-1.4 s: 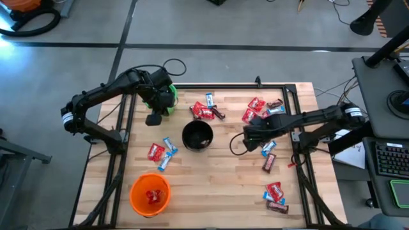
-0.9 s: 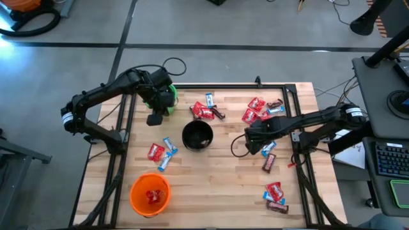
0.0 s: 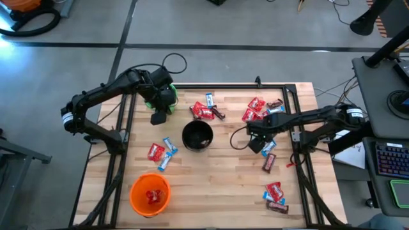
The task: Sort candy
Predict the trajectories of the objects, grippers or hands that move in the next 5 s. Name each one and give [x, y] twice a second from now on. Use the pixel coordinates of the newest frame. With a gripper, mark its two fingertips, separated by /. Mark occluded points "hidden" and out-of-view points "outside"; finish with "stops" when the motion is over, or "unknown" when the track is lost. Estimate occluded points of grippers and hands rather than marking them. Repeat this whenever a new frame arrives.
robot's left gripper: [170, 114]/[170, 114] [172, 113]/[172, 113] [172, 112]/[172, 112] [172, 112]/[172, 112] [172, 112]/[172, 112] [172, 112]/[172, 112] [170, 109]/[170, 109] [168, 110]/[168, 110] [165, 105]/[165, 105] [167, 103]/[167, 103] [169, 101]/[169, 101]
robot's right gripper: [258, 144]/[264, 138] [258, 147]/[263, 141] [258, 144]/[263, 140] [259, 145]/[263, 142] [259, 145]/[261, 143] [259, 144]/[260, 144] [253, 141]/[253, 141] [248, 139]/[248, 139] [247, 141]/[247, 141] [236, 137]/[237, 137] [225, 131]/[225, 131]

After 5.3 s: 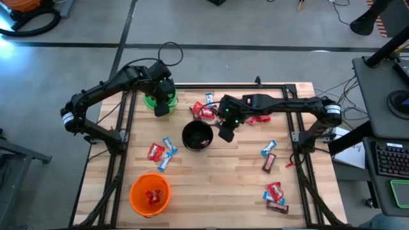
dark brown candy bar with white end: hidden [213, 124] [206, 126] [196, 128] [194, 127] [195, 127] [195, 135] hidden hidden [194, 142] [194, 142]
robot's right gripper: [221, 129]/[221, 128] [219, 126]/[219, 126] [209, 131]/[209, 131] [199, 132]/[199, 132] [198, 131]/[198, 130] [199, 131]/[199, 130] [199, 139]/[199, 138] [197, 135]/[197, 134] [197, 130]/[197, 127] [206, 128]/[209, 123] [219, 128]/[222, 123]

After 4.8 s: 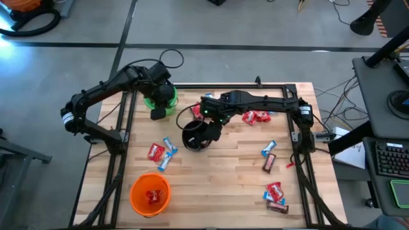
brown candy bar: hidden hidden hidden [218, 112] [218, 112] [218, 112] [218, 112] [218, 112] [218, 112] [218, 109] [219, 102]
robot's right gripper: [213, 127]/[216, 122] [224, 129]/[227, 124] [219, 117]/[222, 112] [218, 104]/[222, 101] [218, 110]/[222, 106] [218, 113]/[221, 110] [216, 114]/[219, 110] [217, 112]/[221, 109] [217, 116]/[220, 113] [219, 112]/[220, 112] [220, 106]/[221, 106]

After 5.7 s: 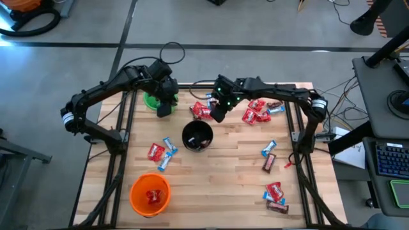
brown candy bar: [214, 106] [208, 110] [202, 114] [200, 116] [201, 118] [201, 120] [201, 121] [199, 122] [199, 122] [197, 122] [191, 121]
robot's left gripper: [176, 102]/[176, 105] [183, 104]/[183, 109] [188, 107]/[186, 111] [192, 110]/[191, 114] [197, 114]/[195, 117] [198, 113]/[196, 117] [198, 115]/[196, 118] [198, 115]/[197, 117] [198, 116]/[198, 116] [196, 116]/[196, 116] [189, 115]/[189, 116]
robot's right gripper: [215, 112]/[215, 112] [208, 114]/[208, 114] [205, 118]/[205, 118] [201, 118]/[201, 118] [200, 118]/[200, 118] [198, 120]/[198, 120] [198, 123]/[198, 123] [196, 121]/[196, 121] [197, 123]/[198, 118] [210, 113]/[213, 105] [216, 109]/[220, 101]

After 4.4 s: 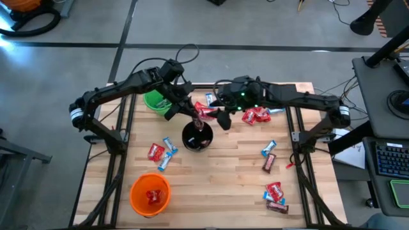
brown candy bar: [198, 122] [193, 121] [189, 122] [193, 132] [195, 136] stops
robot's left gripper: [197, 116]/[197, 116] [191, 113]/[191, 114] [190, 118]/[189, 120] [192, 121]/[192, 124] [195, 121]/[194, 124] [194, 118]/[193, 121] [190, 113]/[189, 117] stops
robot's right gripper: [207, 114]/[210, 106] [215, 109]/[219, 101] [217, 105]/[221, 97] [220, 101]/[224, 94] [228, 99]/[234, 93] [229, 102]/[235, 97] [234, 100]/[241, 96] [240, 106]/[248, 103] [245, 111]/[253, 110] [244, 115]/[252, 115] [244, 118]/[252, 118]

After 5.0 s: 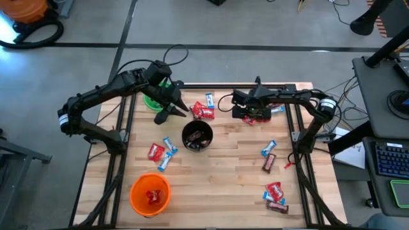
red candy packet: [249, 116] [249, 116] [249, 116] [249, 116] [249, 116] [249, 116] [249, 116] [250, 115] [248, 113] [240, 111] [220, 103]
robot's left gripper: [188, 112]/[186, 116] [188, 112]/[186, 116] [187, 113]/[185, 116] [187, 112]/[185, 116] [187, 113]/[185, 117] [187, 113]/[185, 117] [187, 112]/[185, 116] [186, 111]/[185, 115] [188, 109]/[187, 113] [191, 106]/[190, 110] [193, 104]/[192, 108]
robot's right gripper: [244, 118]/[252, 118] [244, 112]/[252, 113] [248, 115]/[256, 115] [246, 113]/[254, 114] [246, 116]/[254, 117] [248, 117]/[250, 117] [249, 118]/[249, 118] [250, 117]/[250, 117] [248, 112]/[248, 112] [238, 110]/[238, 110] [219, 102]/[219, 102]

